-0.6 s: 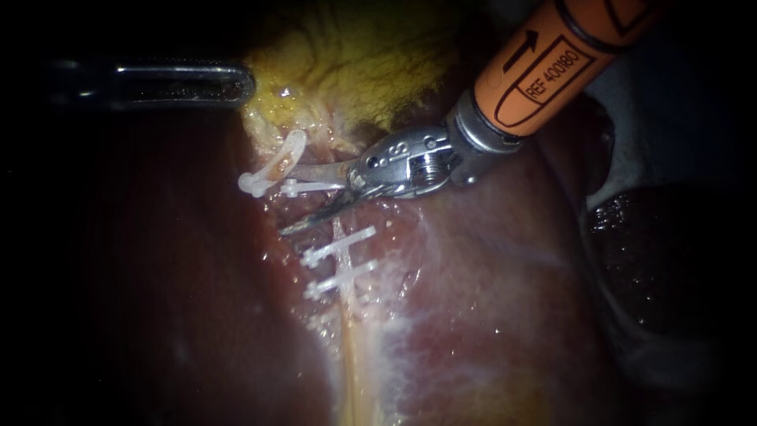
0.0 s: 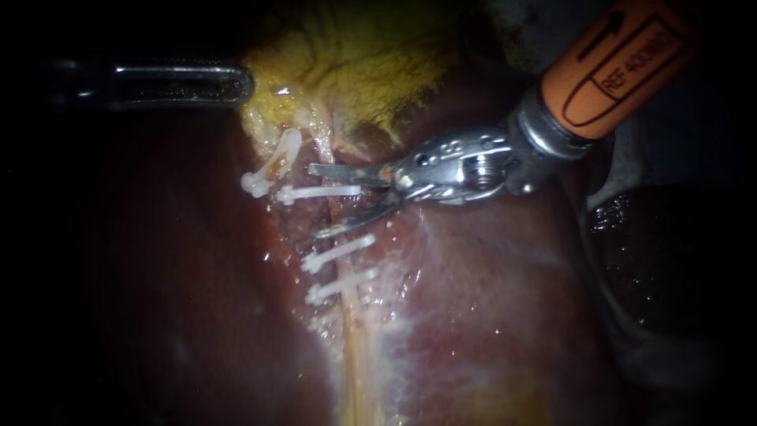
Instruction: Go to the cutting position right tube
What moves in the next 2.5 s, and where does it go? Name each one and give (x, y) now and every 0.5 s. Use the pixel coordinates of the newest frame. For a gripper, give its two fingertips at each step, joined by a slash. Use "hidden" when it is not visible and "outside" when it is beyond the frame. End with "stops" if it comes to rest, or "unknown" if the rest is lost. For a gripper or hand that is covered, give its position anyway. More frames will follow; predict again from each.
white plastic clip: (337, 252) (331, 251) (324, 250) (318, 250) (320, 254) (333, 253)
right gripper: (316, 237)/(307, 169) (310, 243)/(312, 183) (303, 250)/(317, 196) (297, 257)/(322, 209) (296, 246)/(320, 209) (311, 238)/(332, 200)

